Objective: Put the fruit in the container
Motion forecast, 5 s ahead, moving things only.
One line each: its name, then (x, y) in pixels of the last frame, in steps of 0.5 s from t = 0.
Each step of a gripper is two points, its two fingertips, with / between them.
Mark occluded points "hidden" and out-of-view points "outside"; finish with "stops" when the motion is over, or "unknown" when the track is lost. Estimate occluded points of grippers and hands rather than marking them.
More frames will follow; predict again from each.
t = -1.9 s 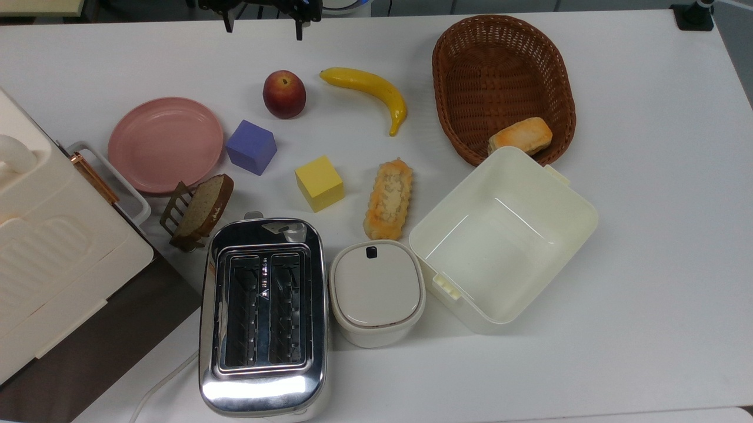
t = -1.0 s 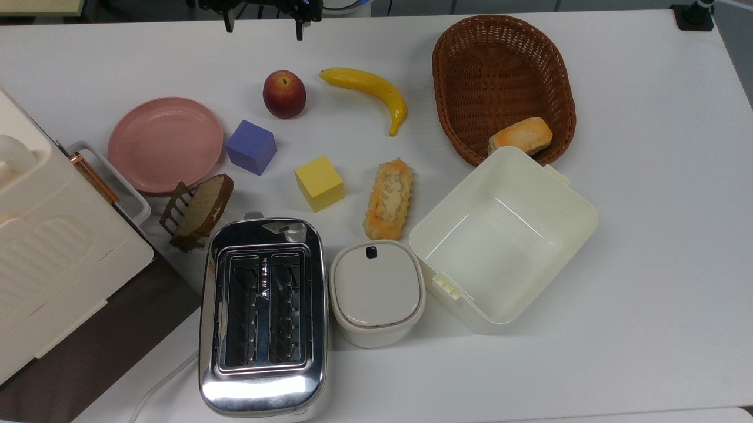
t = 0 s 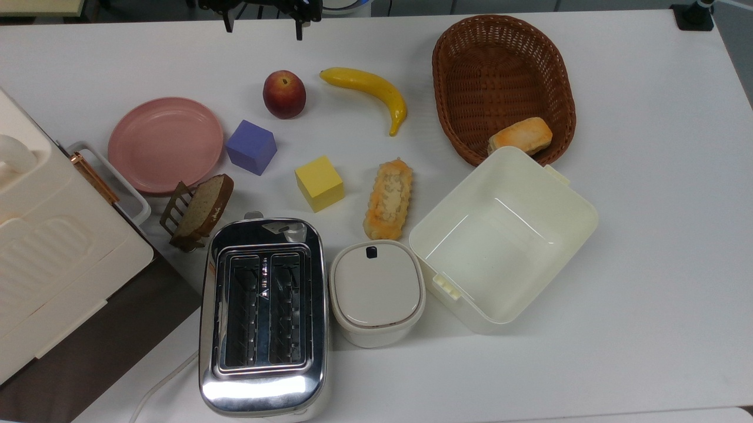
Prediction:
gripper: (233, 27)/(297, 35) (232, 26)/(296, 35) (233, 10)/(292, 22) (244, 26)/(300, 37) (250, 40)/(300, 50) (243, 47)/(287, 62) (249, 56)/(291, 72) (258, 72)/(299, 87) (264, 77)/(306, 91) (263, 83)/(306, 97) (268, 88)/(302, 100)

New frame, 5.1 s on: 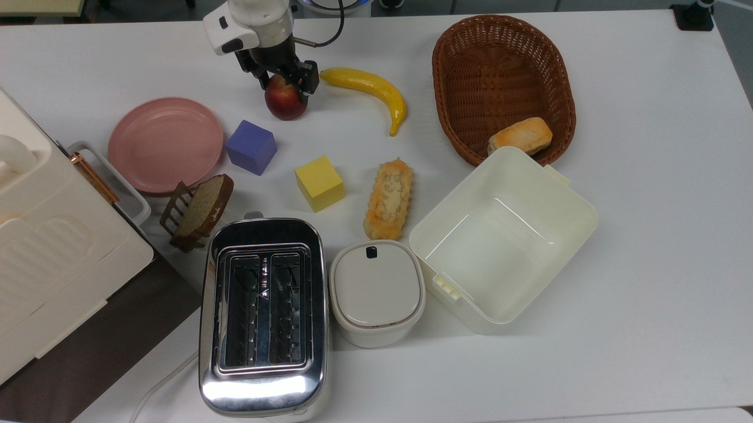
red apple: (286, 96) (284, 92) (277, 80) (319, 90) (391, 142) (415, 181) (456, 205) (464, 214) (464, 217) (462, 232) (484, 277)
gripper: (268, 88)/(302, 100) (265, 90)/(300, 102) (252, 69)/(294, 82) (288, 80)/(337, 90) (366, 135)/(416, 145) (390, 175)/(441, 186) (434, 199)/(485, 210) (441, 207)/(490, 216) (443, 209)/(491, 219) (438, 209)/(491, 220) (436, 208)/(493, 219)

